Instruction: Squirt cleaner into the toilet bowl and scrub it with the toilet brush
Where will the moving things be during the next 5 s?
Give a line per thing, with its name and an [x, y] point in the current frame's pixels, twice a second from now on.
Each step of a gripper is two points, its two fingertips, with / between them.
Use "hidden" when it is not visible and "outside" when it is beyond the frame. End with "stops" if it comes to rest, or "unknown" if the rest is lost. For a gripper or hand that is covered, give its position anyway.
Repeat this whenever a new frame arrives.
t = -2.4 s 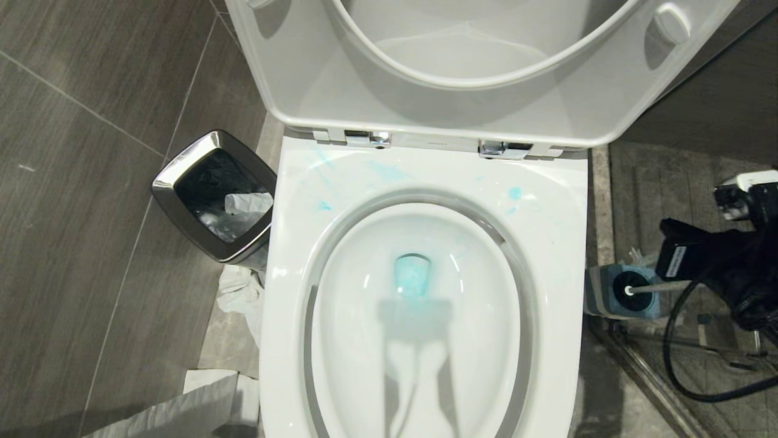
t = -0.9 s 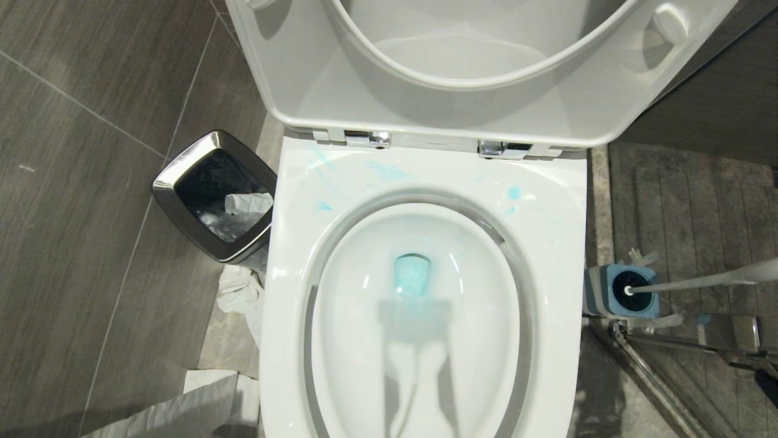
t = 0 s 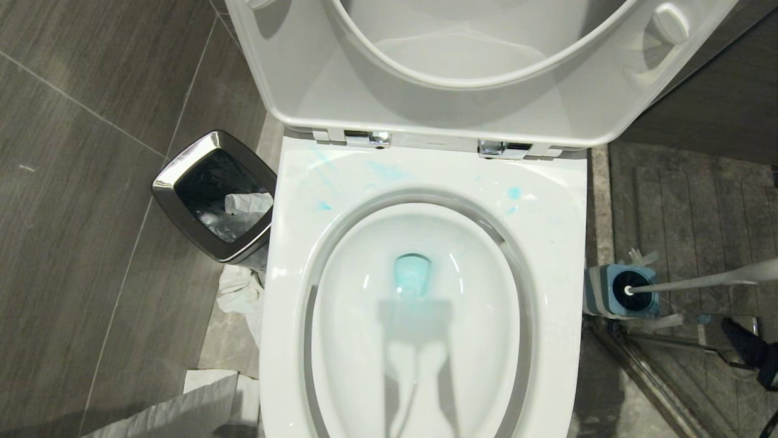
toilet brush with white handle: [698, 281] [698, 281] [698, 281] [698, 279] [699, 271] [701, 269] [706, 267] [708, 251] [716, 236] [728, 254] [736, 253]
right gripper: [725, 320]/[766, 335] [704, 300]/[748, 314] [692, 278]/[735, 292] [683, 262]/[729, 274] [696, 242]/[730, 244] [708, 235]/[733, 233] [729, 223]/[755, 221] outside outside outside outside

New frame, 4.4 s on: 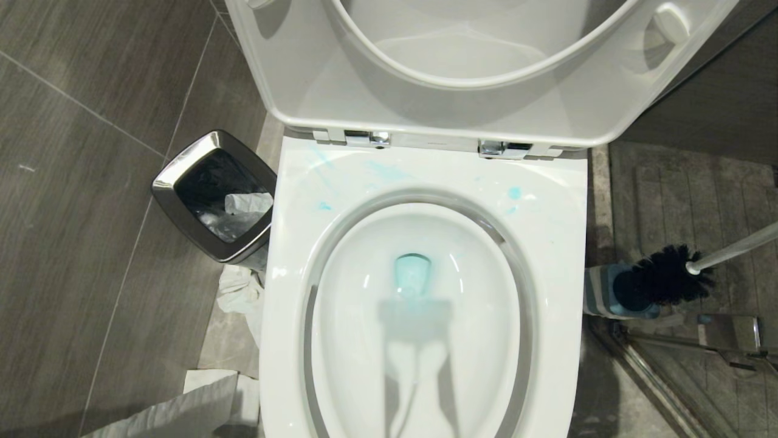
toilet brush with white handle: [726, 254] [736, 253] [735, 251] [734, 251] [725, 245] [699, 236] [604, 216] [509, 196] [448, 241] [422, 279] [405, 275]
right gripper: outside outside outside outside outside outside outside [479, 118]/[503, 108] [439, 183]/[461, 175] [409, 239]/[431, 233] [391, 251]/[413, 245]

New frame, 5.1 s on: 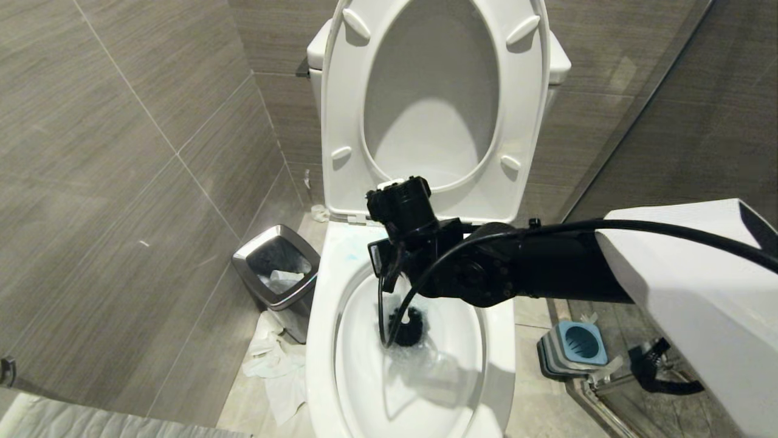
toilet brush with white handle: [402, 274] [402, 271] [402, 269] [402, 264] [401, 258] [407, 269] [432, 251] [421, 236] [385, 263] [408, 299] [453, 267]
right gripper: [389, 252]/[411, 246] [390, 249]/[411, 243] [390, 247]/[412, 241] [390, 243]/[412, 237] [390, 238]/[412, 232] [395, 247]/[416, 241] [421, 227]/[442, 221] [410, 213]/[432, 207] [372, 246]/[393, 240] [396, 284]/[418, 277] [443, 249]/[465, 242]

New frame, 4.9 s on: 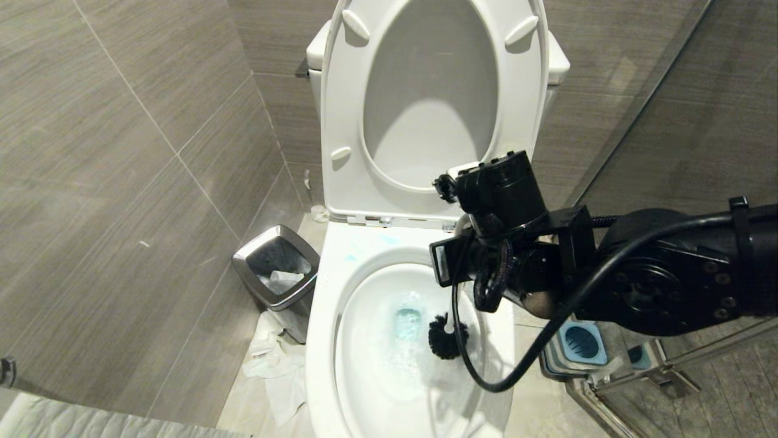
toilet brush with white handle: [458, 273] [418, 239] [379, 275] [433, 300] [420, 292] [408, 284] [402, 272] [411, 265] [406, 274] [430, 280] [418, 306]
right gripper: [449, 254]/[470, 247] [407, 223]/[429, 217] [366, 265]/[388, 258] [421, 289]/[444, 281] [408, 281]/[431, 273] [395, 273]/[418, 266] [390, 260]/[412, 254] [399, 253]/[421, 247] [394, 265]/[416, 259] [420, 273]/[442, 266] [407, 305]/[430, 298]

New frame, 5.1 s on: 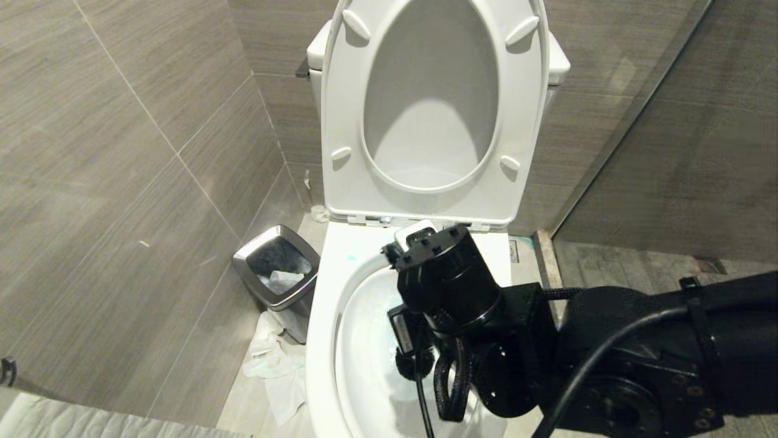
toilet brush with white handle: [415, 310] [379, 300] [390, 265] [419, 259] [425, 283] [391, 276] [378, 271] [397, 268] [416, 265] [422, 261] [414, 257]
right gripper: [404, 310]/[427, 303] [367, 303]/[390, 296] [377, 258]/[399, 252] [408, 251]/[430, 245] [414, 278]/[437, 270] [379, 274]/[402, 267] [365, 270]/[388, 263] [385, 263]/[408, 256] [405, 257]/[427, 249] [411, 251]/[433, 244] [402, 248]/[424, 240]

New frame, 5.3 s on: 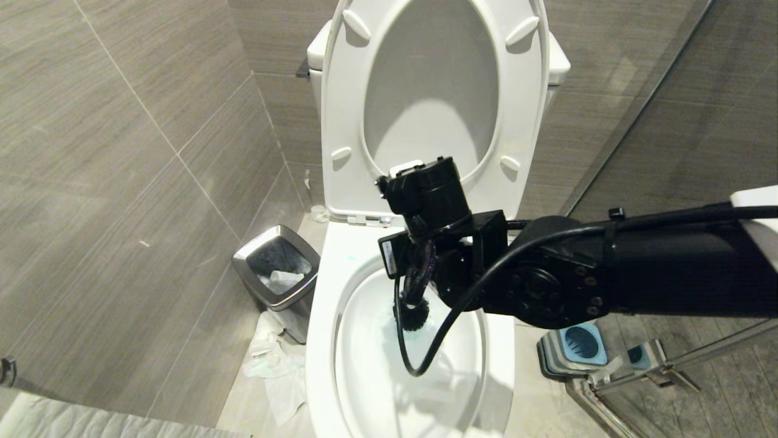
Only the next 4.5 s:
toilet brush with white handle: [410, 255] [407, 259] [405, 263] [412, 255] [422, 277] [417, 261] [398, 251] [389, 274] [429, 290] [427, 257]
right gripper: [397, 246]/[419, 238] [395, 250]/[417, 243] [392, 254]/[414, 247] [401, 246]/[422, 239] [411, 267]/[433, 260] [406, 250]/[427, 243] [386, 241]/[408, 234] [377, 270]/[399, 262] [419, 283]/[442, 275] [418, 248]/[440, 241]

